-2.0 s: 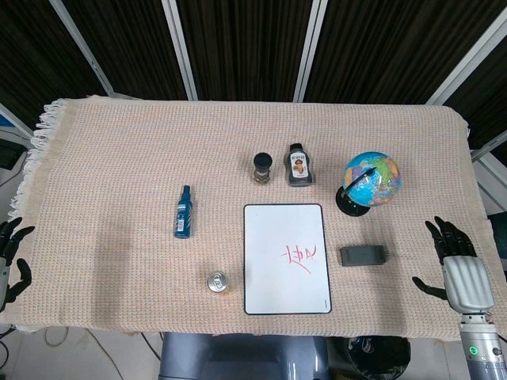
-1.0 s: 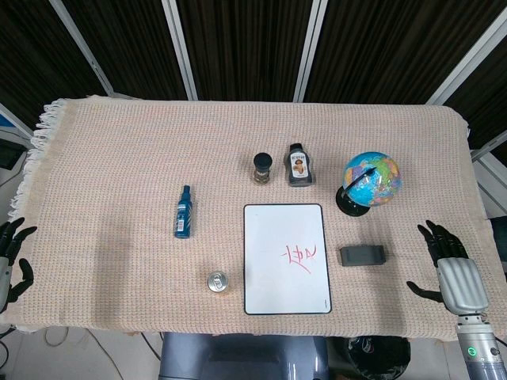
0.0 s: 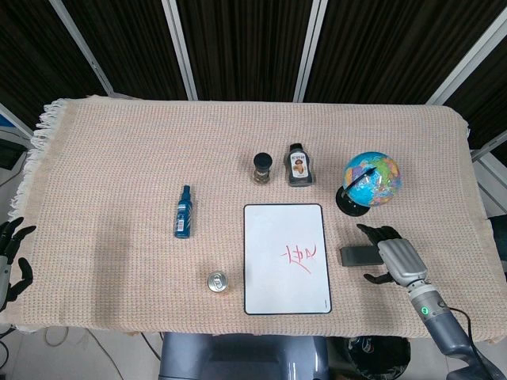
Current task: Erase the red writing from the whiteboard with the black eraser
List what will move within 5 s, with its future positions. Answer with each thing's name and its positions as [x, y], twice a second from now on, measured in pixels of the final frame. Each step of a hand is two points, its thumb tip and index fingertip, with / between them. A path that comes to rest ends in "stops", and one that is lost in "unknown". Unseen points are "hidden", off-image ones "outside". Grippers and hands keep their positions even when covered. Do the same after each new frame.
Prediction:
black eraser: [363, 256] [363, 256] [363, 256] [363, 255] [363, 254] [360, 253] [354, 252] [319, 249] [292, 244] [287, 245] [287, 249]
right robot hand: [364, 275]/[356, 225] [354, 271]/[346, 235] [355, 268]/[349, 243] [357, 266]/[351, 244] [357, 265]/[352, 243] [354, 263]/[349, 242] [349, 262]/[344, 241] [315, 260]/[308, 239] [288, 254]/[280, 234] [282, 256]/[275, 235] [283, 259]/[274, 239]

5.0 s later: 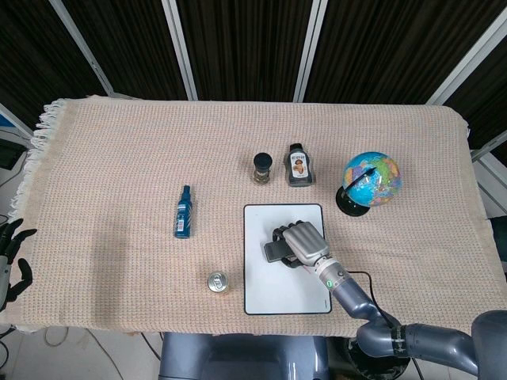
black eraser: [287, 249] [298, 269] [301, 272] [302, 252] [303, 236] [306, 257] [306, 274] [309, 251] [311, 237] [320, 243] [346, 243]
right robot hand: [283, 259]/[274, 239] [294, 279]/[285, 260] [297, 282]/[288, 262] [297, 262]/[289, 242] [298, 246]/[291, 227] [300, 268]/[293, 248] [301, 285]/[293, 264] [303, 261]/[297, 241] [305, 247]/[299, 228] [314, 253]/[308, 232] [339, 253]/[334, 233]

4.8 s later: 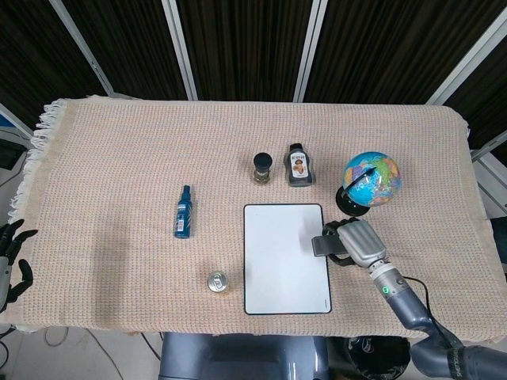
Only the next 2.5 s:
black eraser: [335, 245] [362, 241] [366, 245] stops
right robot hand: [329, 255]/[323, 234] [355, 251]/[351, 230] [363, 264]/[353, 222] [378, 270]/[374, 222] [392, 275]/[394, 223] [407, 280]/[415, 224]

